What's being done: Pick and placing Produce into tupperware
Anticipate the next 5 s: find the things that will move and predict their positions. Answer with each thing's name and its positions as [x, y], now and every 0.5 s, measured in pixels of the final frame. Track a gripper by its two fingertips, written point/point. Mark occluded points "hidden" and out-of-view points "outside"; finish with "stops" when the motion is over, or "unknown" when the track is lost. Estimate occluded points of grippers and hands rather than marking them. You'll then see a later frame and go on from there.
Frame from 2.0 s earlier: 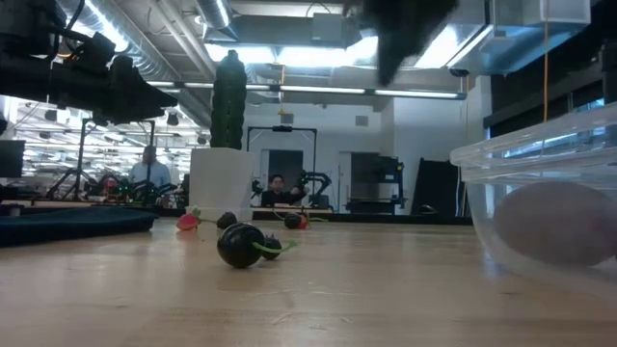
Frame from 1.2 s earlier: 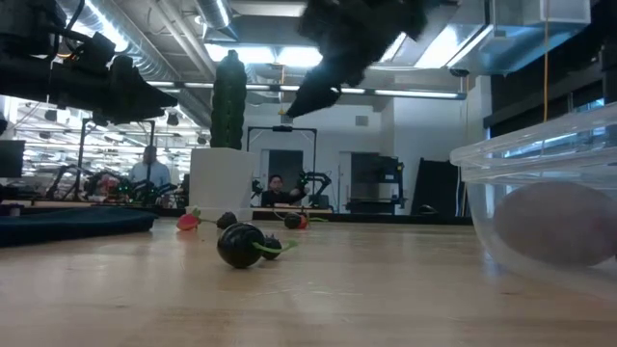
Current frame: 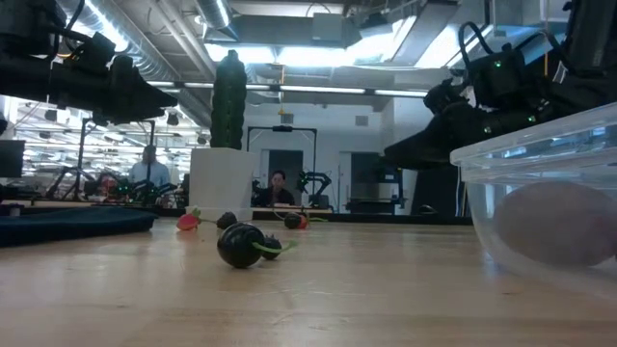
robot's left gripper: [164, 111]/[176, 101] [164, 111]/[176, 101] [166, 111]/[178, 99] [167, 107]/[179, 87] [179, 72]/[167, 41] [206, 45]/[188, 15] [262, 90]/[242, 68] [287, 128]/[263, 105] [292, 183]/[263, 179] [290, 184]/[260, 176] [287, 182]/[246, 177]
robot's right gripper: [381, 148]/[374, 155] [383, 152]/[375, 160] [383, 152]/[375, 160] [383, 153]/[375, 159] [383, 153]/[375, 159] [383, 153]/[375, 159] [384, 157]/[377, 167] [389, 169]/[381, 177] stops

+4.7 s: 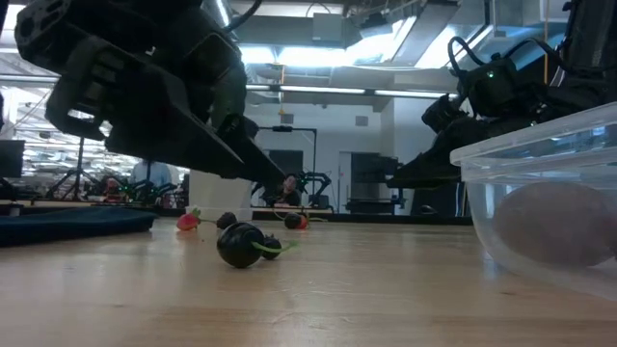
dark cherry with green stem: [242, 246] [242, 246] [242, 246] [242, 246] [242, 246] [242, 246] [242, 246] [242, 246] [268, 202] [353, 99] hidden
robot's left gripper: [288, 179]/[253, 171] [306, 195]/[265, 194] [305, 216]/[251, 223] [298, 221]/[249, 236] [302, 244]/[254, 262] [297, 249]/[259, 264] [291, 257]/[263, 269] [290, 260]/[274, 266] [309, 218]/[299, 216] [382, 114]/[385, 104] [454, 32]/[461, 17]
robot's right gripper: [389, 170]/[381, 178] [390, 171]/[382, 179] [394, 180]/[385, 187] [395, 182]/[387, 190] stops

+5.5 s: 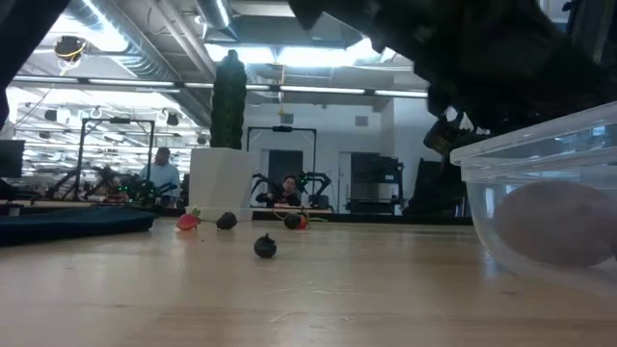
robot's left gripper: [575, 102]/[595, 88] [586, 141]/[614, 128] [581, 109]/outside [437, 36]/outside [337, 91]/[326, 63] [314, 180]/[297, 166] [312, 242]/[297, 242] [313, 242]/[298, 241] [312, 247]/[298, 245] [302, 257]/[287, 264] [289, 263]/[275, 272]

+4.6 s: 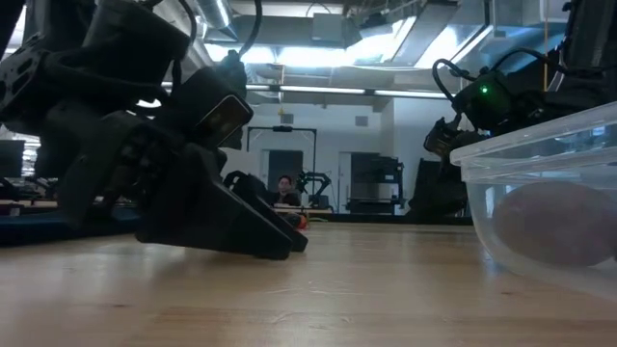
robot's left gripper: [298, 259]/[284, 267] [288, 263]/[274, 272] [285, 268]/[272, 277] [282, 270]/[277, 274] [292, 243]/[288, 243] [396, 129]/[397, 125] outside outside outside [557, 54]/[579, 33] [349, 49]/[352, 41]
robot's right gripper: [404, 199]/[399, 210] [404, 199]/[399, 210] [404, 199]/[399, 210] [404, 199]/[399, 210] [404, 199]/[399, 210] [404, 198]/[398, 209] [404, 198]/[398, 209] [404, 199]/[399, 210] [413, 211]/[408, 222] stops

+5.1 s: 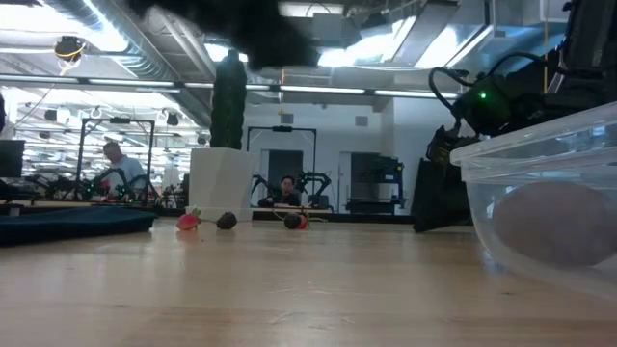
red strawberry: [188, 222] [188, 222] [188, 222] [188, 222] [188, 222] [188, 222] [188, 222] [196, 208] [244, 128] [319, 18] hidden
robot's left gripper: [318, 62]/[320, 55] [230, 152]/[234, 151] [215, 161]/[223, 159] [205, 178]/[216, 178] [190, 216]/[205, 219] [192, 220]/[208, 225] [195, 223]/[204, 226] [196, 223]/[203, 226] [254, 130]/[257, 125] [350, 15]/outside outside

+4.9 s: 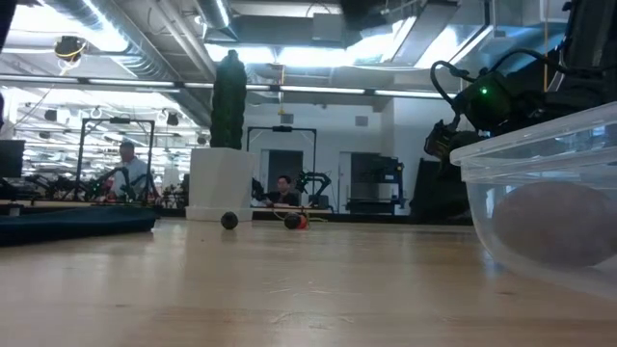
robot's left gripper: outside [615, 87]/outside [607, 120]/outside [437, 15]/[450, 0] [312, 22]/[314, 13] [242, 141]/[243, 140] [239, 145]/[242, 141] [235, 146]/[243, 142] [243, 169]/[253, 163] [245, 207]/[256, 207] [240, 224]/[252, 226]

